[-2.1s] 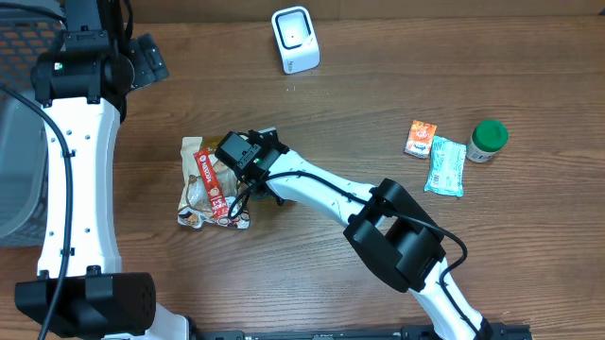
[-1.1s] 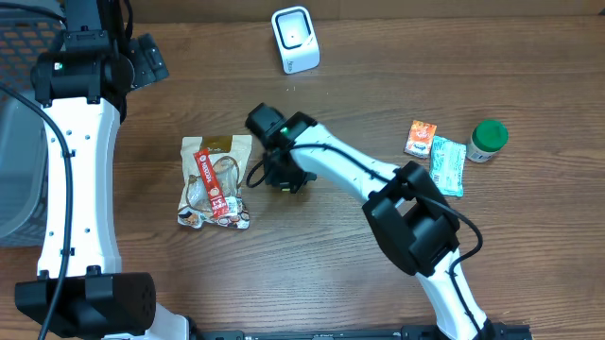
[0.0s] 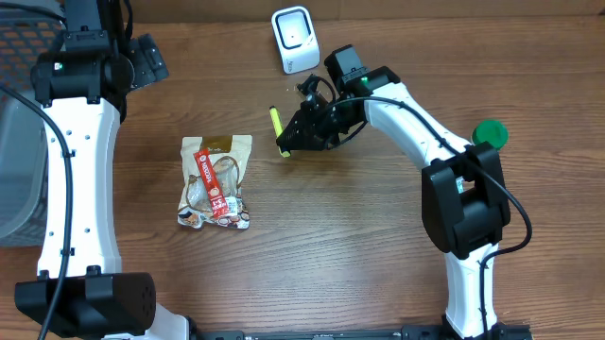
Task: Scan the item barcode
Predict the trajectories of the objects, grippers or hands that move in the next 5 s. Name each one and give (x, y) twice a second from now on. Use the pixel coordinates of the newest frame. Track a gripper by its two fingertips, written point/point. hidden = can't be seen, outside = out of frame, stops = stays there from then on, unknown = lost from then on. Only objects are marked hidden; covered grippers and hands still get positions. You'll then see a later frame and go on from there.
yellow highlighter with dark cap: (280, 131) (271, 122) (290, 135) (285, 161) (301, 161) stops
robot's right gripper: (281, 144)/(286, 146) (275, 136)/(278, 138) (291, 149)/(296, 151) (288, 172)/(293, 174) (300, 174)/(305, 176) (297, 174)/(308, 180) (307, 146)/(321, 151) (292, 172)/(302, 172) (297, 173)/(308, 174) (294, 180)/(300, 181) (301, 178)/(302, 178)

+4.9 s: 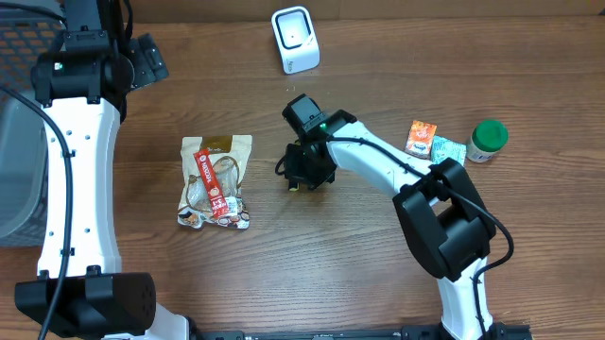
robot's right gripper: (298, 179)/(299, 179) (313, 178)/(314, 178) (307, 181)/(314, 180) (303, 181)/(316, 179) (304, 180)/(310, 178) (290, 183)/(296, 181) (288, 184)/(294, 183) (293, 180)/(294, 179) (288, 182)/(297, 179) (290, 183)/(298, 180) (288, 173)/(302, 169)

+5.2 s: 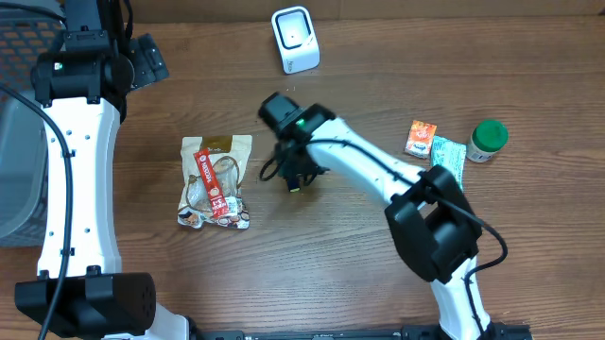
yellow highlighter with dark cap: (291, 167) (285, 168) (285, 168) hidden (275, 168) (275, 168) (275, 168) (280, 168) (288, 167) (295, 166) (297, 166)
robot's right gripper: (293, 170)/(308, 168) (295, 184)/(308, 183) (301, 178)/(312, 178) (266, 197)/(276, 197) (270, 169)/(290, 174) (267, 183)/(289, 187) (287, 170)/(305, 175) (261, 162)/(261, 162) (275, 185)/(275, 185) (310, 171)/(319, 172) (309, 176)/(331, 167)

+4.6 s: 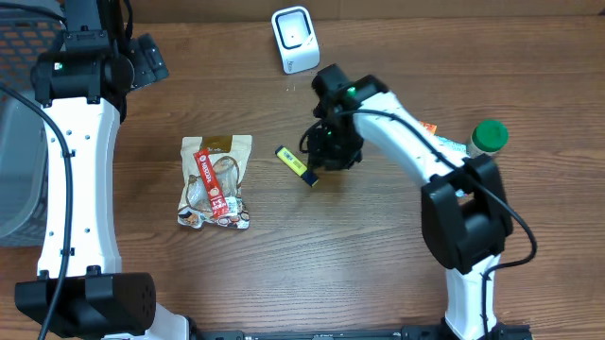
yellow highlighter with dark cap: (297, 166) (297, 166) (297, 166) (301, 162) hidden (318, 111) hidden (300, 155) (301, 154) stops
robot's right gripper: (312, 167)/(328, 167) (305, 181)/(325, 170) (308, 182)/(327, 171) (312, 181)/(318, 177) (330, 166)/(333, 164) (333, 138)/(336, 135) (312, 175)/(323, 166) (311, 175)/(315, 173) (312, 170)/(317, 167) (318, 169)/(324, 165) (315, 175)/(325, 169)

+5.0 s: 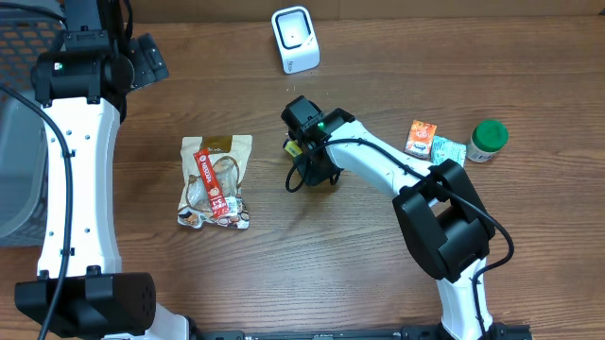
yellow highlighter with dark cap: (303, 159) hidden hidden hidden hidden hidden hidden hidden (298, 14) (294, 14) (293, 16)
robot's right gripper: (315, 175)/(325, 169) (315, 176)/(324, 171) (307, 184)/(316, 178) (309, 181)/(315, 177) (309, 180)/(315, 176) (302, 132)/(309, 128) (315, 87)/(322, 83) (327, 31)/(334, 28) (311, 55)/(317, 51) (304, 42)/(310, 38) (306, 52)/(312, 47)

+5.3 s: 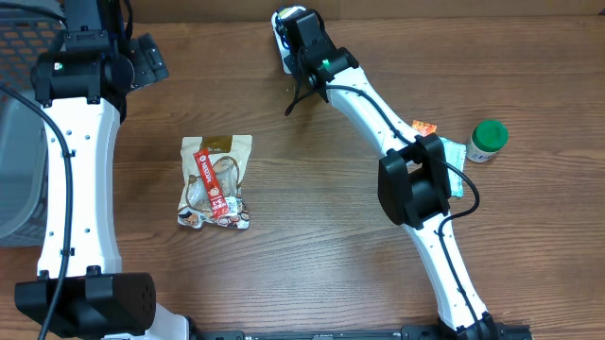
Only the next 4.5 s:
yellow highlighter with dark cap: (294, 18) (323, 12) (364, 7) (389, 77) (414, 147) (417, 161) stops
red Nescafe stick sachet: (212, 187) (212, 187) (212, 187) (212, 187) (212, 187) (212, 187) (212, 187) (212, 187) (212, 187) (227, 164)
robot's right gripper: (307, 52)/(313, 48) (315, 61)/(320, 57) (383, 45)/(393, 42) (432, 124)/(441, 124) (414, 157)/(450, 159) (348, 133)/(371, 140) (244, 165)/(268, 158) (203, 180)/(226, 166) (210, 193)/(231, 180) (226, 185)/(226, 185)

